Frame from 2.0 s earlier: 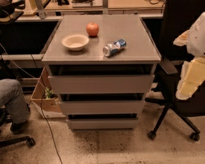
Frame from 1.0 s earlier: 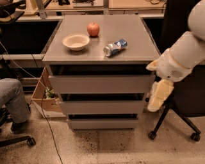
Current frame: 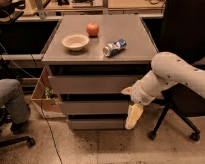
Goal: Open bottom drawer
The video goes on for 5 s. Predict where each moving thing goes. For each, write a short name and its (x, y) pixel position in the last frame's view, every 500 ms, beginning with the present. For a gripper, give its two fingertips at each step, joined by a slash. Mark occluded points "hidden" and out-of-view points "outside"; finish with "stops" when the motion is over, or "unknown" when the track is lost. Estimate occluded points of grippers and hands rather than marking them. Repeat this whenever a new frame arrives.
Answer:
white robot gripper with yellow fingers: (122, 92)/(128, 128) (117, 101)/(122, 133) (113, 109)/(118, 140) (109, 117)/(115, 147) (108, 120)/(114, 149) (109, 120)/(113, 148) (111, 118)/(111, 145) (115, 120)/(112, 144) (118, 121)/(113, 143) (120, 118)/(115, 140) (121, 114)/(114, 135)

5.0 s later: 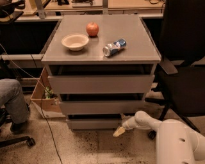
gray bottom drawer: (102, 122) (102, 122) (102, 122) (102, 123) (102, 125) (102, 125) (102, 125) (102, 127) (102, 129) stops
white robot gripper with yellow fingers: (121, 114)/(114, 135) (119, 114)/(113, 134) (117, 114)/(112, 132) (115, 118)/(112, 130) (113, 122)/(112, 128) (113, 122)/(110, 135) (112, 121)/(108, 143) (108, 127)/(108, 154) (107, 131)/(108, 157) (112, 130)/(112, 152) (115, 132)/(114, 143)

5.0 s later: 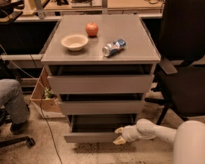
gray bottom drawer: (102, 129) (102, 129) (102, 129) (102, 129) (102, 129) (102, 129) (102, 129) (103, 130) (103, 132) (103, 134) (103, 136)
white robot gripper with yellow fingers: (115, 132)/(114, 143) (117, 128)/(117, 132) (118, 126)/(118, 127) (116, 124)/(116, 126) (115, 123)/(115, 124) (114, 123)/(114, 125) (113, 126)/(113, 127) (112, 127)/(112, 129) (109, 131)/(109, 132) (107, 135)/(107, 137) (105, 140)/(106, 142)

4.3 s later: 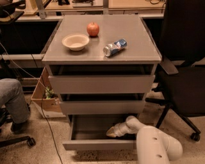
gray bottom drawer: (103, 133) (103, 135) (103, 137) (103, 139) (103, 139) (103, 141) stops
white robot gripper with yellow fingers: (107, 133)/(107, 135) (106, 139)/(106, 140) (105, 144)/(105, 146) (104, 149)/(104, 150) (104, 149)/(104, 151) (104, 150)/(104, 152) (108, 149)/(108, 151) (113, 146)/(113, 149) (119, 141)/(120, 143) (126, 134)/(126, 136) (133, 128)/(133, 129)

